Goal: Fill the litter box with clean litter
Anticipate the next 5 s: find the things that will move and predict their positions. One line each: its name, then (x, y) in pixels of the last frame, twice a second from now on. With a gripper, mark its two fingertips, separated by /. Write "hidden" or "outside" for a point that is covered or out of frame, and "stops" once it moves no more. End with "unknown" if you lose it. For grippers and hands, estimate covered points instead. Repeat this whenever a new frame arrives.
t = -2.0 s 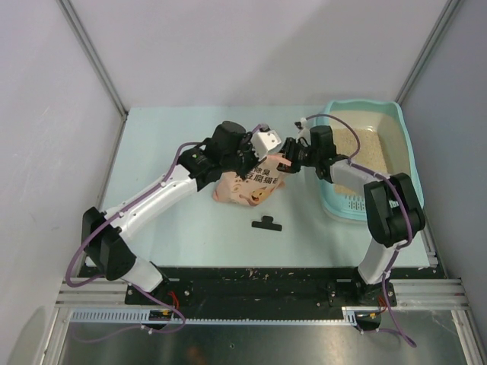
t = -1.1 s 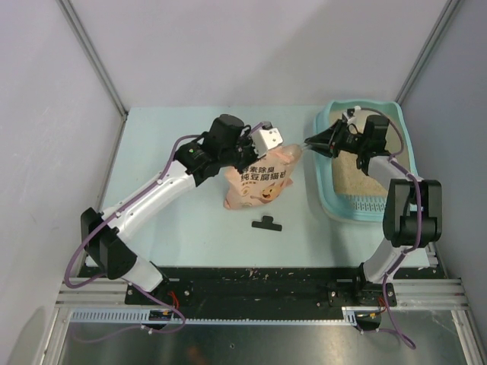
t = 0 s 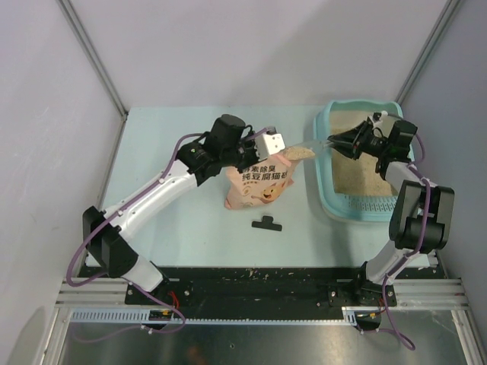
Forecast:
clear plastic scoop: (314, 148) (346, 144) (377, 148) (385, 139) (344, 124) (312, 143) hidden hidden hidden hidden (300, 151)
robot's left gripper: (259, 156)/(259, 156) (265, 153)/(265, 153) (274, 150)/(274, 150) (272, 149)/(272, 149) (268, 152)/(268, 152) (267, 152)/(267, 152) (267, 153)/(267, 153) (268, 154)/(268, 154) (273, 160)/(273, 160) (261, 160)/(261, 160) (255, 162)/(255, 162)
robot's right gripper: (329, 138)/(329, 142) (357, 136)/(356, 141) (406, 146)/(406, 150) (388, 129)/(393, 131) (355, 112)/(361, 110) (313, 140)/(316, 138) (288, 153)/(293, 152) (282, 162)/(287, 161) (274, 168)/(278, 169) (291, 154)/(292, 158) (314, 136)/(315, 139)

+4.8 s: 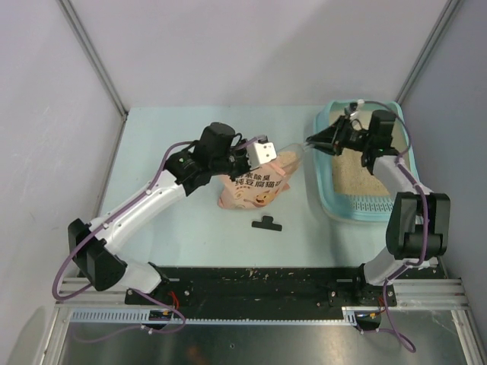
orange cat litter bag: (255, 180) (260, 182) (262, 182) (263, 182) (264, 180) (267, 178) (269, 177) (268, 178) (256, 179) (242, 181) (242, 181)
clear plastic scoop: (299, 151) (303, 151) (309, 151) (320, 149) (343, 147) (377, 156) (384, 150) (376, 141) (324, 150) (305, 171) (302, 200)
robot's left gripper: (254, 163)/(254, 163) (259, 159)/(259, 159) (260, 158)/(260, 158) (261, 158)/(261, 158) (263, 156)/(263, 156) (268, 154)/(268, 154) (269, 155)/(269, 155) (263, 157)/(263, 157) (239, 155)/(239, 155) (227, 158)/(227, 158) (228, 158)/(228, 158)
robot's right gripper: (307, 140)/(308, 143) (311, 141)/(312, 144) (319, 141)/(319, 145) (336, 140)/(335, 144) (362, 140)/(360, 144) (399, 154)/(398, 158) (390, 143)/(395, 146) (381, 129)/(387, 130) (312, 151)/(317, 148) (296, 178)/(298, 172) (302, 211)/(300, 201)

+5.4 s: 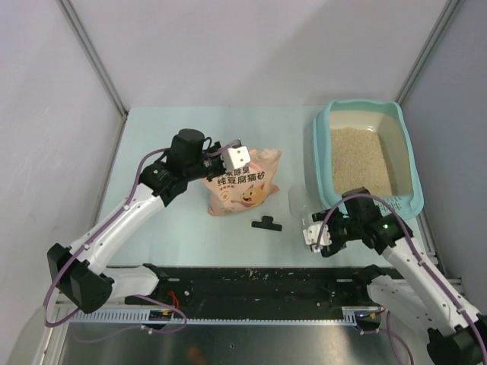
robot's left gripper: (229, 159)/(229, 159) (227, 158)/(227, 158) (227, 158)/(227, 158) (229, 157)/(229, 157) (229, 156)/(229, 156) (228, 155)/(228, 155) (227, 145)/(233, 155) (203, 90)/(210, 97) (229, 131)/(229, 131) (257, 154)/(257, 154) (258, 154)/(258, 154)
robot's right gripper: (320, 240)/(315, 220) (300, 202)/(306, 182) (279, 167)/(288, 155) (269, 171)/(275, 160) (264, 171)/(268, 164) (263, 165)/(263, 165) (263, 175)/(263, 175) (265, 168)/(265, 168) (264, 165)/(264, 165) (266, 163)/(266, 163) (267, 161)/(271, 156)

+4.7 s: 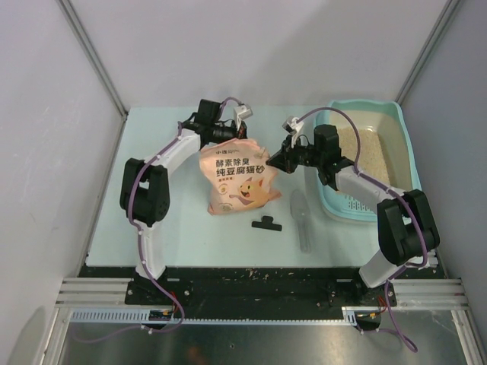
robot's left gripper: (257, 154)/(257, 154) (258, 154)/(258, 154) (257, 155)/(257, 155) (255, 154)/(255, 154) (227, 139)/(233, 142) (186, 166)/(198, 174) (208, 164)/(217, 173) (225, 162)/(226, 163) (223, 162)/(223, 162) (220, 169)/(220, 169) (218, 175)/(218, 175)
robot's right gripper: (267, 161)/(267, 161) (265, 162)/(271, 154) (262, 159)/(265, 153) (257, 162)/(258, 159) (256, 161)/(256, 161) (256, 158)/(256, 158) (258, 160)/(258, 160) (256, 159)/(256, 159) (252, 160)/(253, 159) (253, 162)/(253, 162) (256, 166)/(256, 166)

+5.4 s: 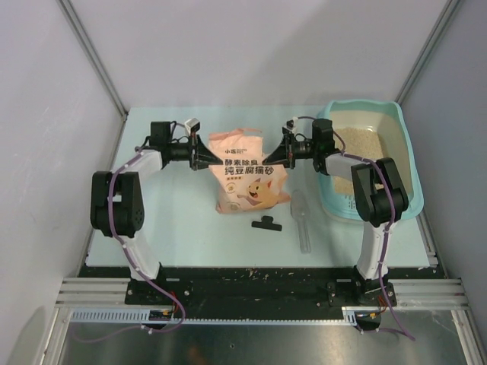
robot's left gripper: (222, 162)/(222, 162) (213, 161)/(213, 160) (217, 134)/(227, 150) (243, 146)/(243, 171) (247, 155)/(244, 177) (244, 157)/(243, 183) (211, 141)/(229, 158) (212, 159)/(224, 155) (227, 160)/(227, 159) (218, 155)/(220, 151) (233, 136)/(241, 161)

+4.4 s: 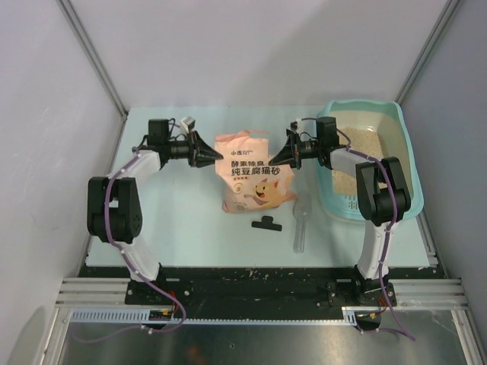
orange cat litter bag: (253, 172) (253, 172) (254, 173) (256, 178) (256, 181) stops
robot's left gripper: (222, 159)/(222, 157) (226, 132)/(236, 154) (250, 155)/(249, 179) (249, 165)/(248, 177) (248, 173)/(248, 173) (248, 174)/(248, 174) (248, 174)/(248, 174) (248, 173)/(248, 173) (242, 165)/(244, 173) (234, 173)/(234, 175) (228, 174)/(228, 181)
robot's right gripper: (269, 164)/(269, 164) (269, 164)/(269, 164) (269, 165)/(269, 165) (268, 165)/(268, 165) (278, 158)/(279, 162) (285, 141)/(288, 135) (275, 175)/(275, 159) (272, 180)/(270, 164) (270, 175)/(270, 170) (270, 174)/(270, 174) (269, 177)/(269, 177)

